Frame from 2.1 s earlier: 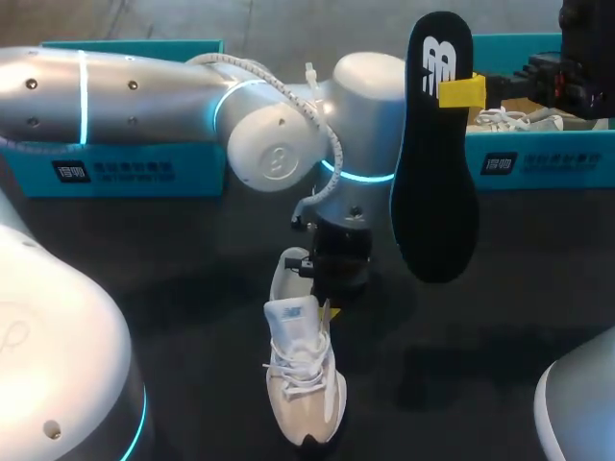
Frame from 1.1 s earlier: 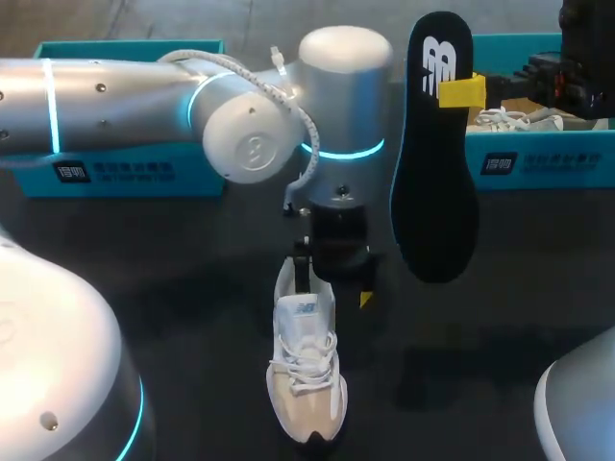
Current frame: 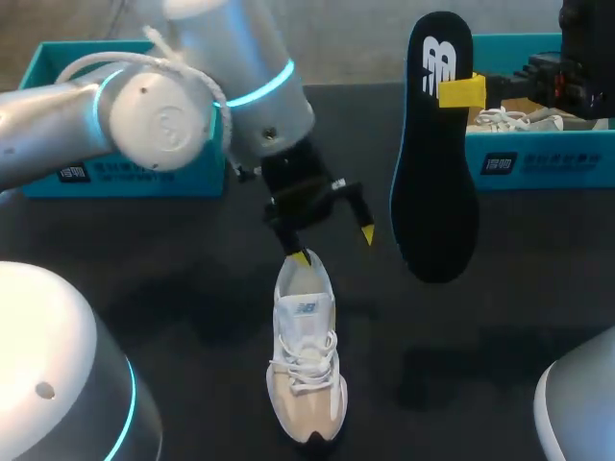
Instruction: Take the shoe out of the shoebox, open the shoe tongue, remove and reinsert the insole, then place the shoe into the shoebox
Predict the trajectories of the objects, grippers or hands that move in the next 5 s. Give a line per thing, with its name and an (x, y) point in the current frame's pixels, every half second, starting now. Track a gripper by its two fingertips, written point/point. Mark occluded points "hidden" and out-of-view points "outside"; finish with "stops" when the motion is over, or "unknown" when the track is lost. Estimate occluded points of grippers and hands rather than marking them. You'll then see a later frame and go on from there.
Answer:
black and blue insole: (435, 152) (435, 152) (435, 152) (435, 152) (435, 152) (442, 138) (448, 125) (451, 95) (454, 90) (454, 89) (442, 88)
robot's left gripper: (365, 239)/(312, 260) (348, 196)/(303, 232) (326, 167)/(301, 215) (313, 156)/(306, 206) (315, 151)/(316, 201) stops
robot's right gripper: (439, 96)/(439, 95) (439, 96)/(439, 95) (439, 96)/(439, 95) (439, 96)/(439, 95) (439, 96)/(439, 95) (439, 96)/(439, 95) (454, 65)/(453, 65) (450, 25)/(449, 26) (447, 27)/(447, 28) (447, 27)/(446, 28) (439, 26)/(439, 27)

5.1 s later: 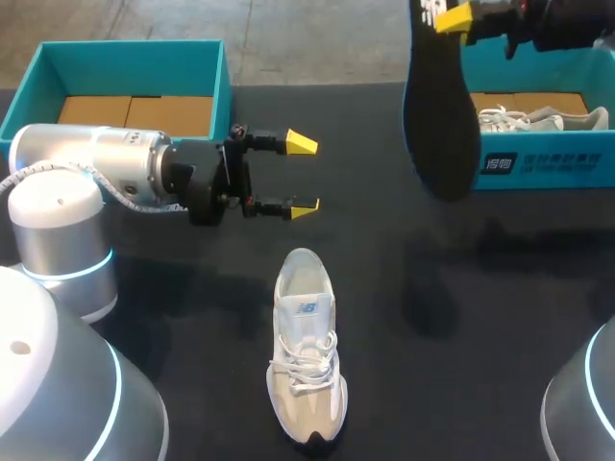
black and blue insole: (439, 87) (411, 134) (404, 140) (382, 151) (365, 158) (362, 160) (363, 160) (364, 158) stops
robot's left gripper: (316, 151)/(317, 201) (316, 151)/(317, 201) (316, 151)/(317, 201) (316, 151)/(317, 201) (316, 151)/(317, 201) (318, 149)/(320, 197) (337, 148)/(338, 185) (346, 156)/(347, 170) (356, 160)/(355, 169) (364, 161)/(364, 167) (358, 162)/(358, 165)
robot's right gripper: (433, 30)/(433, 31) (410, 74)/(410, 75) (406, 79)/(406, 80) (374, 94)/(375, 95) (361, 105)/(362, 106) stops

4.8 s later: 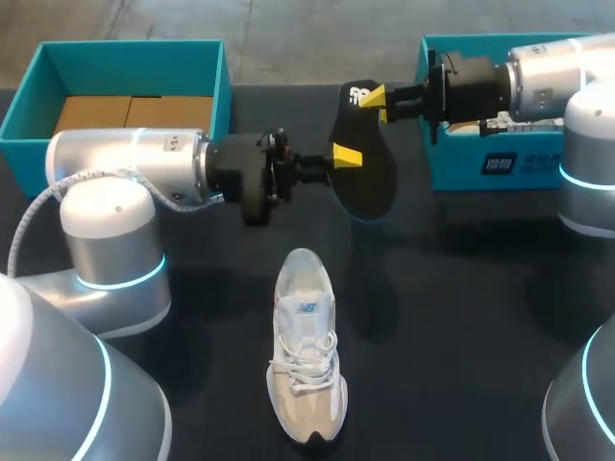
black and blue insole: (362, 154) (361, 154) (358, 152) (332, 154) (311, 156) (298, 158) (285, 159) (285, 153) (285, 156) (284, 158) (283, 164)
robot's left gripper: (361, 160)/(361, 166) (358, 164)/(358, 167) (355, 161)/(355, 163) (331, 161)/(331, 164) (304, 161)/(304, 164) (287, 160)/(288, 163) (282, 151)/(283, 155) (280, 145)/(280, 149) stops
robot's right gripper: (360, 105)/(360, 106) (360, 105)/(360, 106) (362, 88)/(366, 123) (375, 97)/(378, 148) (377, 110)/(379, 159) stops

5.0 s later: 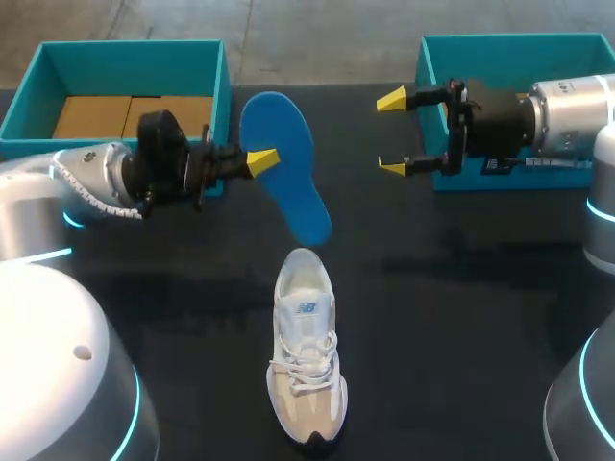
black and blue insole: (283, 164) (280, 165) (275, 172) (269, 181) stops
robot's left gripper: (277, 149)/(277, 152) (273, 142)/(273, 143) (265, 136)/(265, 135) stops
robot's right gripper: (377, 109)/(379, 158) (377, 109)/(379, 158) (377, 109)/(379, 158) (377, 109)/(379, 158) (377, 109)/(379, 158) (377, 109)/(379, 158) (376, 110)/(378, 159) (344, 80)/(366, 126) (304, 64)/(345, 104) (275, 68)/(332, 98) (239, 81)/(305, 97)

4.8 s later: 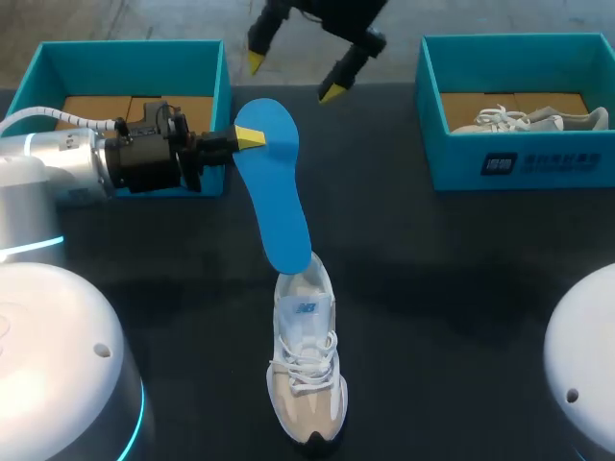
robot's right gripper: (250, 74)/(313, 96) (222, 90)/(291, 99) (204, 104)/(274, 105) (211, 97)/(281, 100) (263, 100)/(330, 112) (302, 104)/(359, 124) (316, 114)/(362, 143) (321, 122)/(351, 157) (326, 132)/(342, 170) (328, 138)/(341, 176) (329, 138)/(341, 176)

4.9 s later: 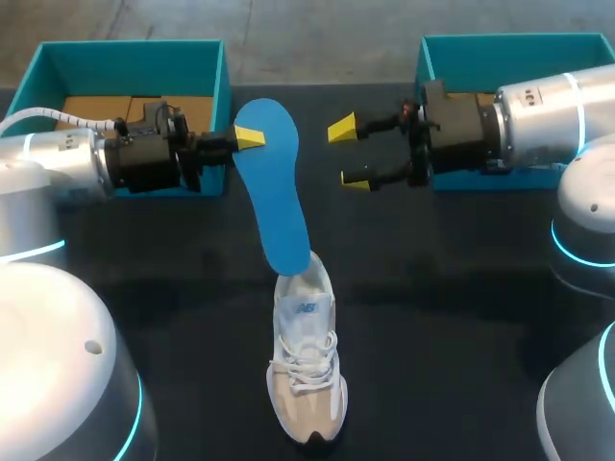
black and blue insole: (273, 184) (262, 163) (258, 151) (257, 140) (258, 137) (257, 140) (255, 143) (256, 145) (258, 146) stops
robot's left gripper: (264, 141)/(264, 138) (257, 122)/(256, 121) (250, 129)/(249, 130) (250, 127)/(250, 129) (251, 135)/(251, 138) (252, 137)/(252, 141) (248, 148)/(249, 152) (249, 150)/(250, 154) (252, 156)/(253, 159) (255, 160)/(255, 162) (256, 159)/(256, 162)

